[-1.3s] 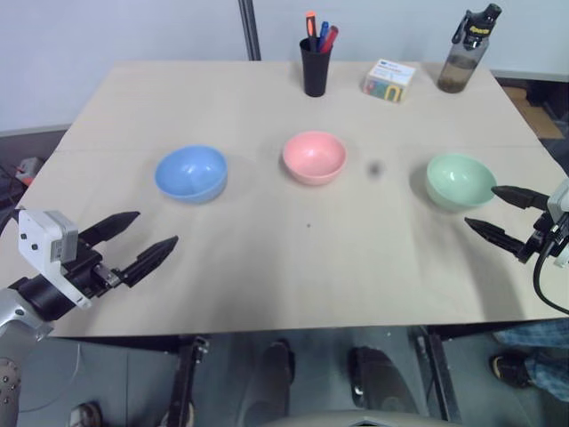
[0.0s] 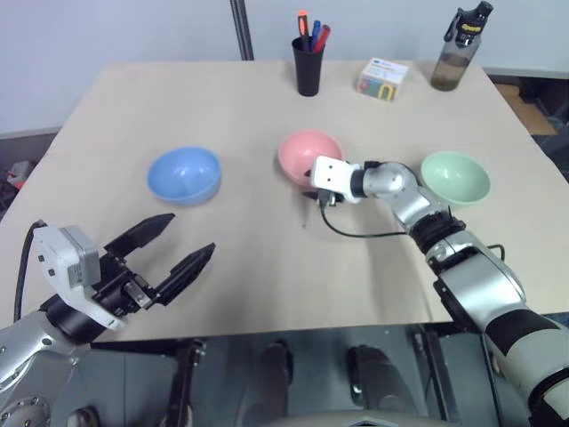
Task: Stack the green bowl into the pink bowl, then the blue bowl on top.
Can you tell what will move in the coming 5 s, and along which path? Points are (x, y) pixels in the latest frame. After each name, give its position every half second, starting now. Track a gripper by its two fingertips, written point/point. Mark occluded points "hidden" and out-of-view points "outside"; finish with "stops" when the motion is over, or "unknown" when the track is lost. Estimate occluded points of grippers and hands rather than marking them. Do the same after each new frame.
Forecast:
pink bowl: (310, 157) (310, 176) (314, 200) (312, 210) (308, 210) (310, 210) (312, 210) (309, 209) (311, 209) stops
green bowl: (454, 179) (453, 178) (456, 179) (456, 176) (412, 166) (309, 181) (309, 210) (307, 207) (310, 207) (313, 207) (315, 207)
blue bowl: (184, 176) (183, 176) (188, 174) (185, 175) (180, 177) (183, 175) (185, 174) (180, 176) (234, 165) (287, 155) (317, 159)
left gripper: (174, 215)/(214, 244) (188, 206)/(226, 237) (206, 193)/(239, 227) (217, 189)/(247, 224) (219, 193)/(248, 226) (212, 199)/(243, 230) (156, 187)/(204, 208) (181, 174)/(203, 189) (234, 176)/(251, 188) (287, 178)/(298, 188) (315, 183)/(323, 194)
right gripper: (301, 193)/(305, 173) (325, 187)/(335, 168) (358, 187)/(376, 153) (394, 186)/(413, 161) (381, 187)/(397, 176) (293, 217)/(306, 204) (299, 225)/(309, 179) (313, 211)/(331, 162) (356, 231)/(378, 186) (398, 251)/(425, 209) (423, 260)/(453, 222)

